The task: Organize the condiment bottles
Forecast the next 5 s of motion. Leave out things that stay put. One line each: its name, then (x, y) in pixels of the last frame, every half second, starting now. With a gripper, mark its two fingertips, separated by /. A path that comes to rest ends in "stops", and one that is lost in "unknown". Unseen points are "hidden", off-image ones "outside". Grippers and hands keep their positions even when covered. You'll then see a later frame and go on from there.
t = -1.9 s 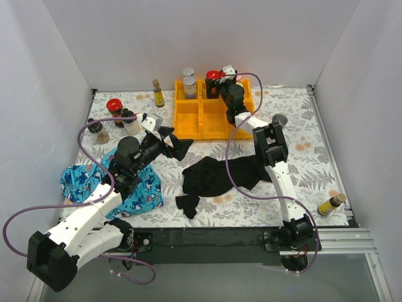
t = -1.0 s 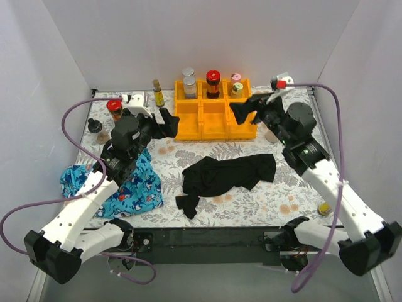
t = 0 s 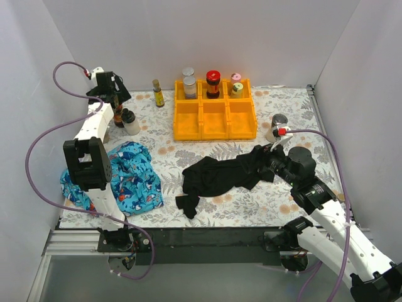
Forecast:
red-lidded sauce jar: (116, 113) (116, 113) (116, 113) (116, 113) (117, 112) (118, 108) (125, 97) (145, 93) (170, 90) (199, 88) (207, 85)
robot's left gripper: (105, 107)/(123, 97) (107, 107)/(120, 99) (108, 106)/(121, 99) (108, 106)/(121, 99) (109, 107)/(124, 99) (110, 107)/(123, 100) (116, 88)/(129, 82) (136, 84)/(151, 81) (159, 80)/(175, 78) (189, 77)/(204, 77) (197, 74)/(211, 74)
robot's right gripper: (237, 155)/(254, 149) (235, 152)/(251, 146) (235, 151)/(251, 144) (235, 151)/(251, 144) (236, 150)/(251, 143) (237, 149)/(253, 142) (240, 147)/(256, 140) (246, 144)/(263, 137) (251, 144)/(268, 137) stops

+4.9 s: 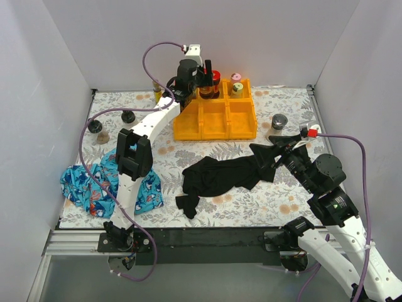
red-lidded sauce jar: (206, 84) (210, 87) (212, 89) stops
robot's left gripper: (197, 74)/(212, 74) (200, 74)/(214, 75) (203, 83)/(216, 84) (205, 83)/(218, 84) (202, 68)/(223, 69) (181, 83)/(204, 86) (170, 140)/(190, 150) stops
robot's right gripper: (251, 143)/(268, 136) (250, 143)/(268, 135) (250, 142)/(268, 135) (249, 140)/(268, 134) (250, 141)/(269, 135) (248, 154)/(268, 153) (269, 160)/(287, 169) (316, 158)/(329, 172) (343, 187)/(353, 203) (341, 187)/(350, 204) (338, 192)/(345, 207)

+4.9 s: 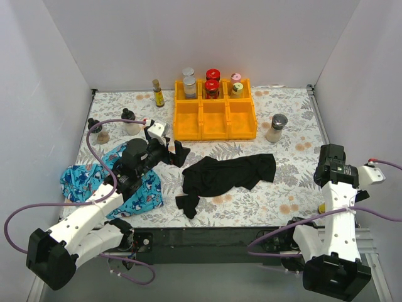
slim yellow-label bottle: (332, 204) (332, 204) hidden (322, 165) (272, 157) (251, 119) (245, 108) (242, 106) stops
robot's left gripper: (170, 139)/(190, 149) (170, 139)/(190, 149) (170, 139)/(190, 148) (169, 138)/(189, 148) (168, 136)/(188, 146) (166, 136)/(187, 145) (164, 134)/(185, 144) (164, 134)/(185, 144) (162, 133)/(184, 143) (161, 133)/(183, 142) (158, 133)/(180, 141)
robot's right gripper: (338, 191)/(346, 207) (338, 195)/(343, 206) (341, 189)/(345, 196) (324, 159)/(331, 163) (277, 148)/(283, 149) (256, 110)/(262, 109) (246, 95)/(252, 94) (243, 100)/(248, 99) (241, 100)/(246, 99) (237, 92)/(248, 89) (237, 95)/(258, 93)

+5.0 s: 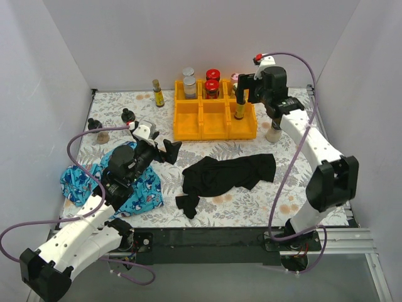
slim yellow-label bottle: (158, 94) (158, 94) (158, 94) (158, 94) (158, 94) (159, 98) (168, 111) (184, 129) (175, 154) (172, 162) (173, 164)
robot's left gripper: (159, 132)/(181, 141) (157, 121)/(180, 125) (147, 96)/(164, 93) (150, 89)/(163, 88) (151, 84)/(161, 83) (154, 85)/(159, 85) (159, 97)/(165, 97) (178, 114)/(185, 116) (169, 143)/(176, 144) (167, 149)/(174, 151) (163, 147)/(182, 150)
robot's right gripper: (236, 93)/(256, 90) (244, 128)/(264, 126) (252, 139)/(272, 137) (256, 139)/(277, 137) (255, 140)/(276, 137) (255, 139)/(276, 137) (257, 143)/(277, 141) (260, 154)/(281, 152) (259, 158)/(279, 154) (256, 160)/(274, 157) (255, 161)/(272, 158)

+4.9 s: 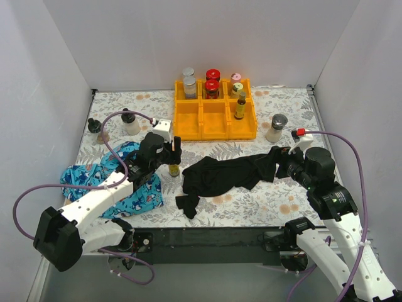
slim yellow-label bottle: (173, 164) (173, 164) (173, 164) (173, 164) (174, 163) (178, 162) (213, 142) (245, 125) (250, 117) (244, 112) (244, 115)
robot's left gripper: (165, 147)/(180, 150) (162, 132)/(185, 135) (152, 126)/(174, 129) (124, 134)/(145, 133) (119, 136)/(141, 134) (125, 137)/(148, 135) (151, 136)/(174, 137) (170, 132)/(192, 137) stops
robot's right gripper: (255, 160)/(273, 158) (245, 160)/(260, 158) (194, 151)/(207, 145) (162, 151)/(176, 142) (165, 157)/(176, 150) (172, 156)/(178, 152) (207, 133)/(214, 130) (245, 116)/(252, 114) (247, 106)/(253, 104) (241, 103)/(247, 102) (242, 105)/(248, 104)

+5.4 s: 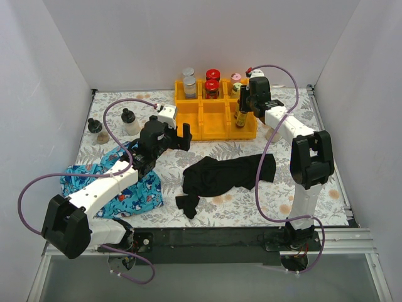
glass shaker with dark lid: (276, 128) (276, 128) (276, 128) (276, 128) (276, 128) (275, 132) (267, 134) (239, 125) (217, 114) stops
robot's right gripper: (241, 103)/(248, 103) (239, 101)/(249, 101) (249, 91)/(270, 91) (272, 110)/(293, 112) (269, 123)/(288, 123) (271, 123)/(286, 123) (268, 130)/(283, 129) (241, 125)/(257, 123) (213, 109)/(227, 106) (209, 112)/(222, 107) (209, 112)/(222, 107)

